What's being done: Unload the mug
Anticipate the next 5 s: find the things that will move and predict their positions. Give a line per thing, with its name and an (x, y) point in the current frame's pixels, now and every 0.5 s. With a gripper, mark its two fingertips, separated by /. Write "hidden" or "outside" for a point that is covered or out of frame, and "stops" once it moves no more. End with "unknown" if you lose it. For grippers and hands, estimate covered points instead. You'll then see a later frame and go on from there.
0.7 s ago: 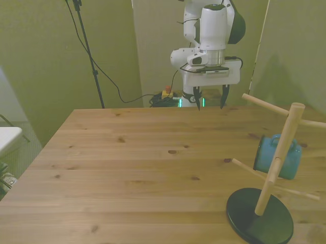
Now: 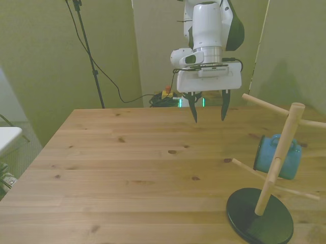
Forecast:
blue enamel mug: (277, 157) (277, 157) (277, 157) (277, 157) (277, 157) (277, 157) (279, 158) (275, 159) (279, 153) (284, 145) (284, 144)
gripper: (198, 119)/(222, 117) (214, 135)/(241, 129) (246, 155)/(272, 144) (260, 156)/(283, 143) (264, 159)/(287, 145) (267, 162)/(290, 148) (274, 158)/(285, 151) (279, 155)/(281, 154) (283, 148)/(283, 148) (294, 138)/(294, 138) (303, 131)/(303, 131)

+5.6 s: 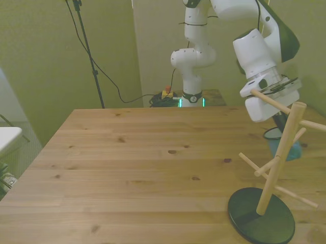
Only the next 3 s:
blue enamel mug: (283, 144) (235, 124) (191, 126) (171, 143) (170, 150) stops
gripper: (295, 136)/(295, 136) (248, 119)/(248, 119) (196, 125)/(196, 125) (183, 146)/(183, 146) (182, 153)/(182, 153) (181, 152)/(185, 152) (175, 139)/(189, 140)

